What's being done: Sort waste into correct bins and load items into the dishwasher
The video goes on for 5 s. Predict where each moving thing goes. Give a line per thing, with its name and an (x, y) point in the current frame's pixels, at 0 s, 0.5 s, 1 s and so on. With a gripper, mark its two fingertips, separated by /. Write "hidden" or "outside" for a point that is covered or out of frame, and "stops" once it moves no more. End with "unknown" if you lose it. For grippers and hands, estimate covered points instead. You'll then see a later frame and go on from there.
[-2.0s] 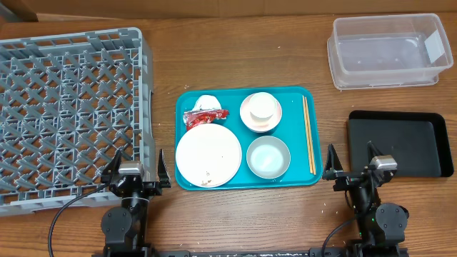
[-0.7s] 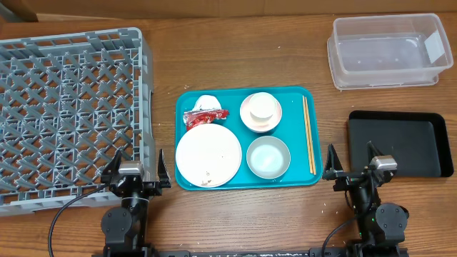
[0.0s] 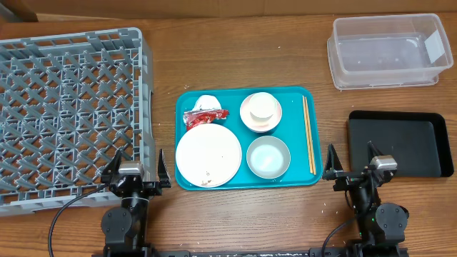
robot's left gripper: (120, 154)/(159, 152) (120, 154)/(159, 152) (134, 146)/(171, 152) (153, 145)/(185, 167) (157, 125)/(190, 134) (213, 126)/(243, 134) (242, 148)/(276, 159) (247, 137)/(282, 152) (267, 142)/(302, 149) (274, 149)/(300, 150) (286, 148)/(299, 149)

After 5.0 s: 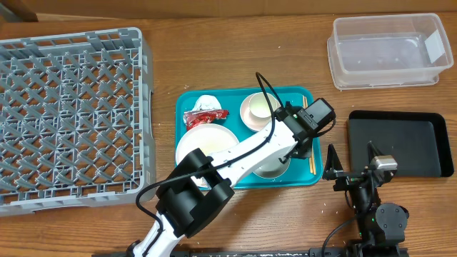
pale grey bowl: (268, 157) (268, 157) (266, 156) (266, 157) (218, 99) (135, 74) (71, 61) (72, 68) (80, 79) (81, 85) (80, 99)
robot's left gripper: (286, 148)/(299, 149) (285, 155)/(290, 155) (286, 159)/(286, 159) (290, 163)/(290, 163) (237, 96)/(237, 96) (109, 50)/(109, 50) (54, 53)/(54, 53) (69, 62)/(68, 62) (76, 71)/(76, 71) (80, 78)/(80, 77) (61, 100)/(59, 93)

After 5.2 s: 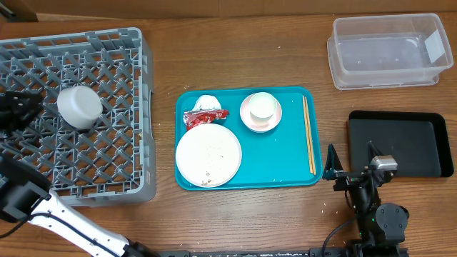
robot's left gripper: (41, 105)/(41, 96) (30, 98)/(30, 98) (73, 87)/(73, 87) (66, 109)/(66, 109) (43, 127)/(44, 127) (123, 61)/(123, 61) (229, 83)/(253, 88) (265, 94)/(277, 100) (268, 91)/(278, 95) (272, 103)/(280, 107) (271, 98)/(281, 101)

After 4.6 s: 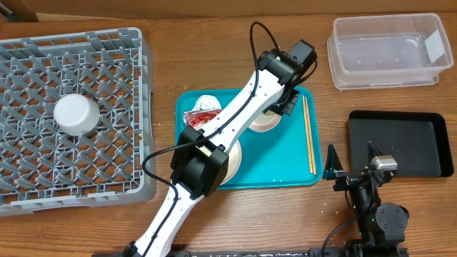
white cup: (262, 107) hidden hidden hidden (148, 48) (70, 46) (76, 48) (91, 48) (98, 48) (97, 52) (91, 60)
robot's left gripper: (273, 104)/(279, 106) (270, 99)/(280, 102) (268, 113)/(275, 116) (271, 92)/(271, 93) (150, 26)/(151, 25) (51, 43)/(51, 43) (67, 49)/(67, 49) (101, 45)/(101, 45) (100, 47)/(100, 47) (93, 53)/(94, 53) (79, 66)/(82, 63)

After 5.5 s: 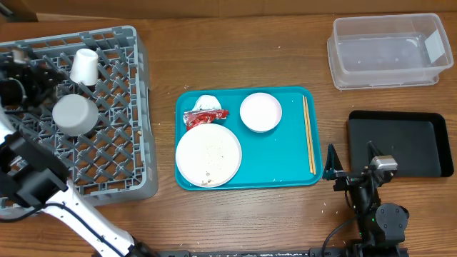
robot's left gripper: (49, 88)/(57, 77) (58, 57)/(58, 57) (85, 27)/(85, 27) (87, 43)/(87, 43) (77, 54)/(77, 54) (47, 82)/(48, 82) (91, 59)/(105, 44) (137, 85)/(158, 75) (131, 94)/(151, 85) (138, 99)/(148, 96) (141, 96)/(146, 95)

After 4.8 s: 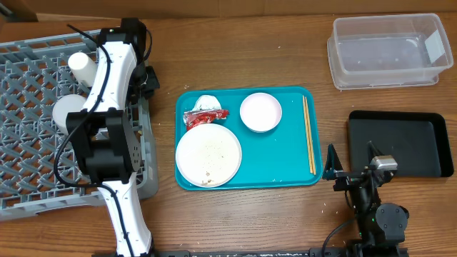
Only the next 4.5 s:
pale grey bowl: (75, 115) (76, 116) (76, 114) (77, 109) (79, 101) (81, 96) stops
white cup: (85, 69) (84, 70) (85, 69) (89, 64) (93, 57) (95, 53) stops
grey dishwasher rack: (72, 121) (74, 124) (73, 121) (73, 115) (74, 106) (75, 102) stops
robot's left gripper: (140, 99)/(146, 97) (142, 96)/(145, 95) (142, 98)/(145, 98) (143, 97)/(146, 97) (145, 94)/(147, 95) (147, 86)/(149, 86) (144, 89)/(154, 89) (135, 80)/(154, 79) (188, 63)/(210, 57) (263, 92)/(287, 99)

